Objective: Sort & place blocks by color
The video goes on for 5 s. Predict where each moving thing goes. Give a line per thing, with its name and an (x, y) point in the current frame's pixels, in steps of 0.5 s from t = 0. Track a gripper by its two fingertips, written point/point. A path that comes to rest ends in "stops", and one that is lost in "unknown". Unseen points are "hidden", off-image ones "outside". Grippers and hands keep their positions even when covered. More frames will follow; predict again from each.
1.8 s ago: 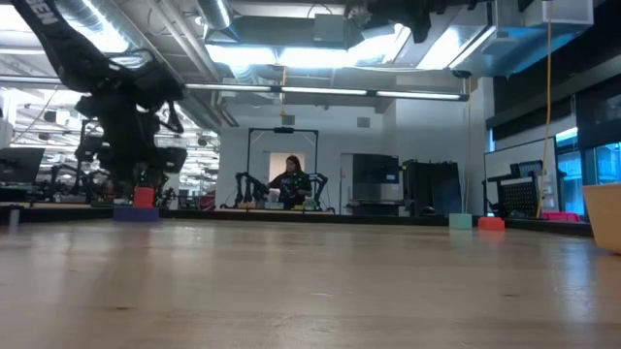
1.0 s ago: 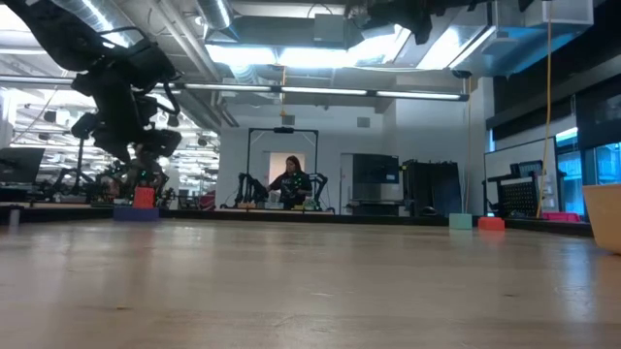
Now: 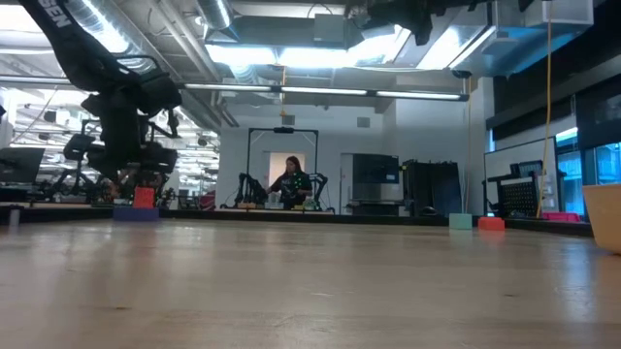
robot's left gripper: (123, 179)/(144, 182) (124, 178)/(146, 180) (125, 179)/(146, 181) (131, 180)/(141, 181) (140, 181)/(141, 181) (170, 142)/(170, 142) (170, 156)/(170, 156) (153, 172)/(153, 172) (153, 175)/(153, 175) (145, 181)/(145, 181) (145, 183)/(145, 183)

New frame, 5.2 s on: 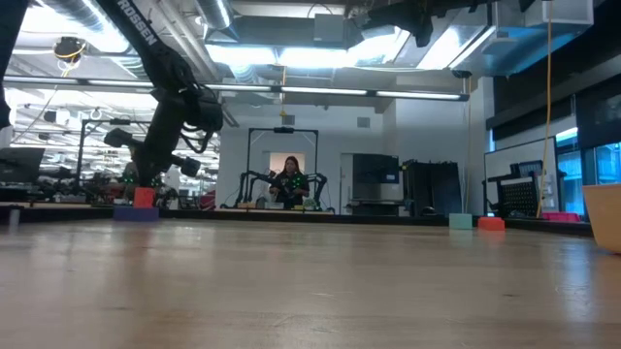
red rectangular block: (144, 204) (151, 204) (158, 204) (168, 204) (178, 205) (188, 205) (199, 206) (207, 211) (216, 216) (221, 219) (221, 219)
robot's left gripper: (146, 183)/(146, 183) (153, 184)/(153, 184) (162, 185)/(162, 185) (172, 186)/(172, 186) (180, 186)/(180, 186) (189, 187)/(189, 187) (194, 187)/(194, 187) (190, 168)/(190, 168) (198, 124)/(198, 124) (239, 46)/(239, 46) outside

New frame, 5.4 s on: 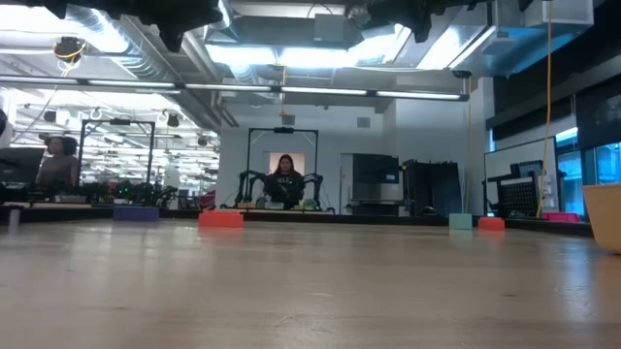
red rectangular block: (221, 219) (221, 219) (221, 219) (221, 219) (221, 219) (221, 219) (221, 219) (230, 196) (265, 100) hidden hidden
robot's left gripper: (222, 14)/(219, 2) (223, 17)/outside (238, 35)/(234, 22) (240, 123)/(229, 118) (239, 192)/(223, 189) (233, 215)/(216, 212) (227, 226)/(210, 225) (225, 222)/(216, 222) (272, 104)/(272, 101) outside outside
robot's right gripper: outside/(368, 10) outside/(368, 9) outside/(368, 10) outside/(368, 10) outside/(368, 10) outside/(368, 11) outside/(368, 11) outside/(368, 11) outside/(368, 11) outside/(368, 10) outside

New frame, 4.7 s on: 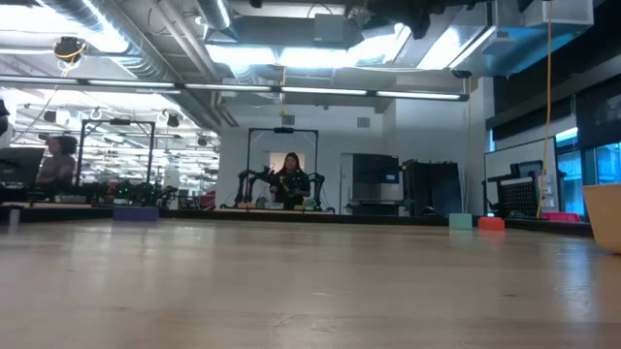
robot's right gripper: outside/(367, 7) outside/(360, 1) outside/(312, 2) outside/(303, 6) outside outside outside outside/(344, 0) outside outside outside

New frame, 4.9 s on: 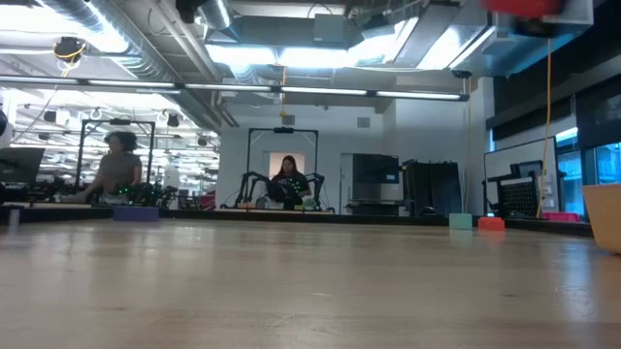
robot's right gripper: outside/(540, 16) outside outside outside outside outside outside outside outside outside/(612, 61) outside/(400, 34)

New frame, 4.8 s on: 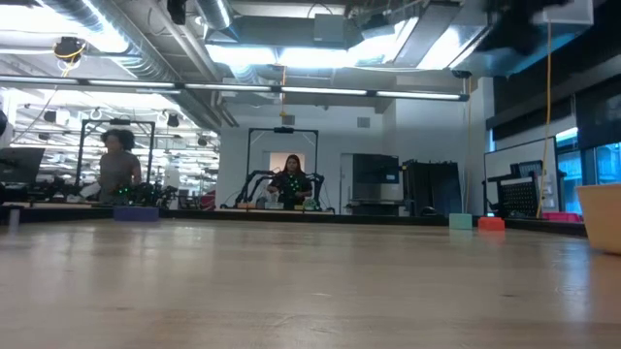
robot's right gripper: (471, 12)/(465, 49) outside/(381, 8) outside outside outside outside outside stops

